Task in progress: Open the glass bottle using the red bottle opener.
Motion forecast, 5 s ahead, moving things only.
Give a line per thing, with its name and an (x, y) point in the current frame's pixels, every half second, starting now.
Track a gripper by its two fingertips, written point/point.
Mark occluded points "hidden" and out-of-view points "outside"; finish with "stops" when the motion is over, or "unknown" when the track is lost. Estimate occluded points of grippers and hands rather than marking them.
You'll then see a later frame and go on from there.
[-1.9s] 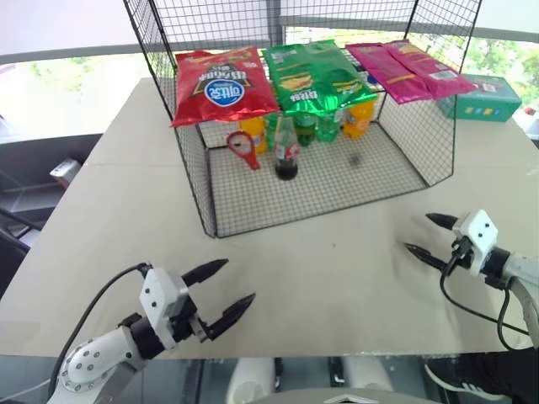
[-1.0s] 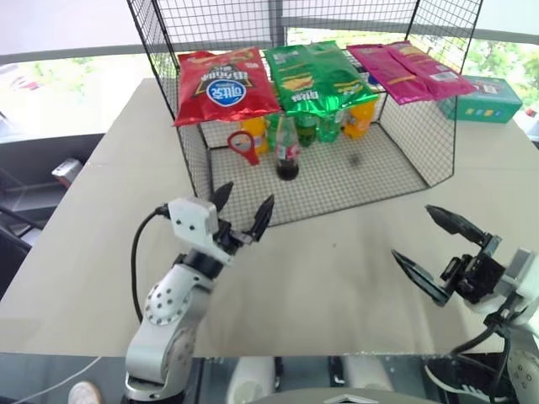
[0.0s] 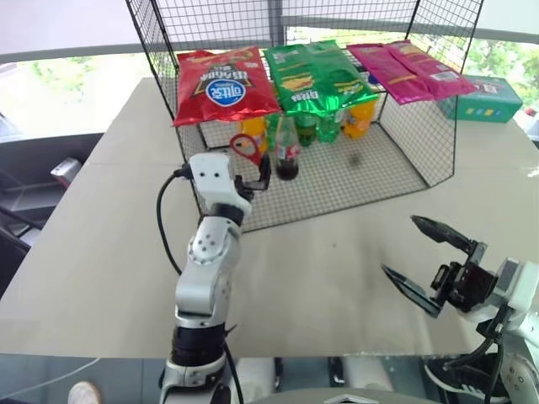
red bottle opener: (246, 149) (247, 149) (247, 149) (247, 150) (245, 148) (246, 147) (247, 146) (258, 150) (265, 153) (271, 145) (277, 161)
left gripper: (226, 151)/(267, 153) (240, 144)/(250, 143) (237, 146)/(247, 147) (229, 146)/(249, 147) (221, 144)/(254, 145) (220, 146)/(255, 148) (235, 144)/(248, 144) (249, 144)/(258, 144) (256, 143)/(264, 142) (260, 135)/(266, 135) (264, 144)/(269, 145)
right gripper: (410, 216)/(381, 264) (415, 219)/(385, 267) (413, 218)/(384, 265) (413, 217)/(383, 264) (413, 216)/(383, 261) (414, 215)/(383, 260) (413, 215)/(382, 259) (411, 214)/(380, 258) (409, 214)/(378, 258) (402, 212)/(372, 251) (397, 215)/(367, 247)

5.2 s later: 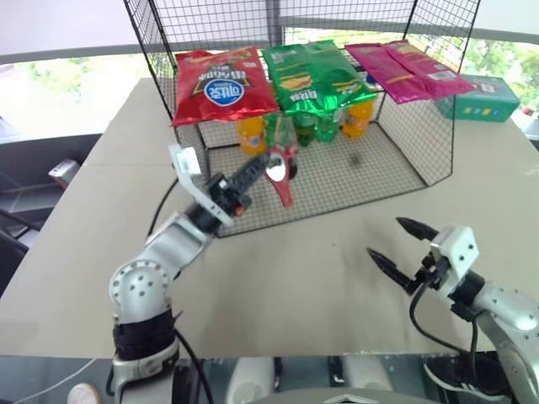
red bottle opener: (279, 175) (303, 197) (308, 195) (315, 191) (345, 186) (379, 183) (381, 183) (382, 182) (383, 181) (381, 184) (373, 193)
glass cola bottle: (287, 146) (287, 146) (287, 146) (287, 146) (287, 146) (287, 146) (288, 145) (294, 150) (306, 171) (307, 208) (309, 225)
red bottle cap: hidden hidden hidden hidden hidden hidden hidden hidden (301, 135) (304, 172) (311, 197)
left gripper: (266, 152)/(271, 154) (292, 171)/(296, 173) (296, 168)/(300, 170) (293, 176)/(301, 180) (282, 182)/(304, 191) (272, 158)/(305, 167) (274, 141)/(302, 146) (281, 141)/(307, 148) (293, 161)/(322, 176) (301, 190)/(324, 217) (303, 194)/(324, 233)
right gripper: (396, 218)/(366, 247) (337, 211)/(319, 231) (305, 210)/(293, 218) (299, 211)/(295, 215) (329, 204)/(326, 207) (361, 198)/(358, 200) (363, 197)/(360, 200) (364, 196)/(360, 199) (365, 196)/(362, 199) (364, 199)/(361, 202) (358, 207)/(354, 210)

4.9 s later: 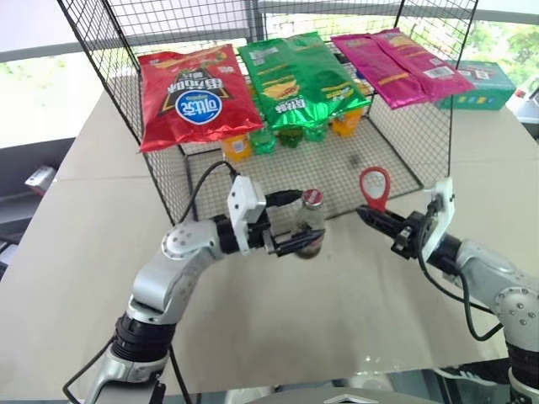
red bottle opener: (375, 192) (364, 193) (353, 194) (351, 190) (350, 190) (350, 191) (351, 192) (352, 193) stops
glass cola bottle: (310, 225) (309, 224) (310, 224) (307, 211) (307, 208) (307, 218) (307, 223) (307, 222) (306, 221) (305, 218) (304, 216)
red bottle cap: (312, 197) (312, 196) (312, 195) (307, 168) (307, 164) (307, 183) (309, 194) (309, 193) (309, 191) (306, 188) (306, 186)
left gripper: (304, 194)/(325, 231) (303, 196)/(323, 232) (303, 199)/(322, 230) (304, 189)/(320, 219) (304, 185)/(317, 215) (301, 192)/(319, 224) (300, 197)/(317, 229) (300, 196)/(314, 229) (299, 195)/(311, 228) (297, 192)/(307, 223) (292, 181)/(303, 211)
right gripper: (360, 206)/(356, 210) (352, 206)/(348, 210) (345, 205)/(340, 210) (344, 201)/(339, 207) (343, 200)/(338, 206) (343, 201)/(338, 207) (343, 202)/(338, 208) (344, 203)/(339, 209) stops

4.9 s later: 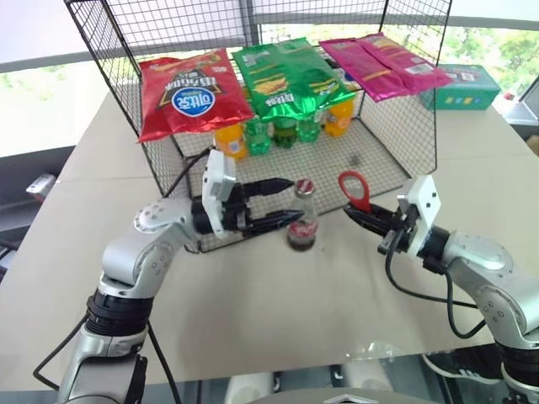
red bottle opener: (355, 193) (355, 194) (356, 195) (358, 195) (358, 194) (340, 193) (332, 190) (326, 190) (321, 191) (318, 192) (326, 186)
red bottle cap: (304, 186) (312, 185) (314, 184) (314, 184) (318, 188) (316, 188) (313, 189) (311, 189) (307, 190) (306, 192) (312, 187)
left gripper: (295, 183)/(305, 213) (283, 174)/(294, 204) (285, 199)/(295, 231) (300, 198)/(318, 236) (307, 199)/(326, 223) (306, 200)/(325, 224) (305, 200)/(325, 224) (304, 200)/(323, 224) (302, 198)/(323, 224) (303, 189)/(327, 224) (306, 193)/(326, 222)
right gripper: (348, 204)/(343, 210) (349, 204)/(344, 210) (349, 205)/(344, 210) (350, 205)/(345, 210) (350, 205)/(345, 210) (340, 194)/(334, 202) (336, 181)/(333, 193) (331, 177)/(330, 192) (326, 177)/(324, 194) (323, 178)/(322, 195) (331, 174)/(329, 190)

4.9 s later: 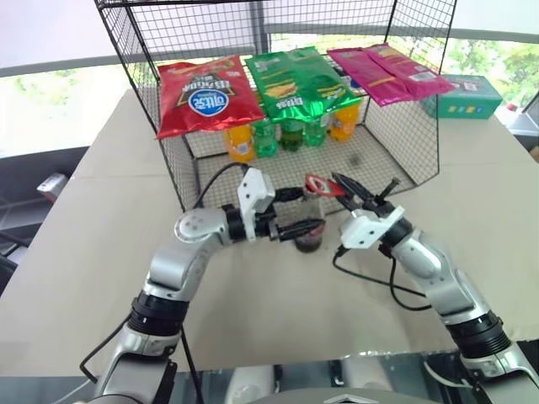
red bottle opener: (327, 186) (323, 187) (320, 189) (318, 189) (320, 188) (323, 187) (327, 186) (325, 183) (322, 179) (325, 172) (355, 227)
red bottle cap: (312, 187) (310, 188) (307, 190) (305, 190) (306, 189) (310, 188) (313, 187) (311, 187) (308, 188) (282, 242) hidden
left gripper: (306, 192)/(326, 221) (305, 195)/(327, 226) (305, 199)/(328, 231) (305, 201)/(327, 228) (305, 200)/(326, 222) (307, 196)/(325, 216) (308, 193)/(323, 210) (309, 194)/(324, 212) stops
right gripper: (332, 173)/(330, 189) (328, 175)/(327, 191) (324, 176)/(323, 193) (323, 176)/(322, 193) (324, 175)/(323, 192) (327, 174)/(326, 191) (331, 173)/(329, 190) (329, 168)/(328, 182) (326, 160)/(326, 172) (332, 155)/(329, 165) (364, 216)/(350, 229)

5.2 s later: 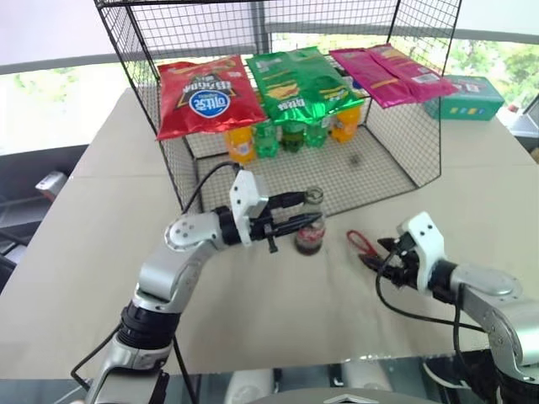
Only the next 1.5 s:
left gripper: (308, 196)/(323, 215) (307, 194)/(324, 221) (297, 192)/(318, 229) (289, 191)/(312, 228)
right gripper: (377, 241)/(358, 255) (383, 215)/(355, 238) (376, 202)/(347, 228) (378, 199)/(349, 225)

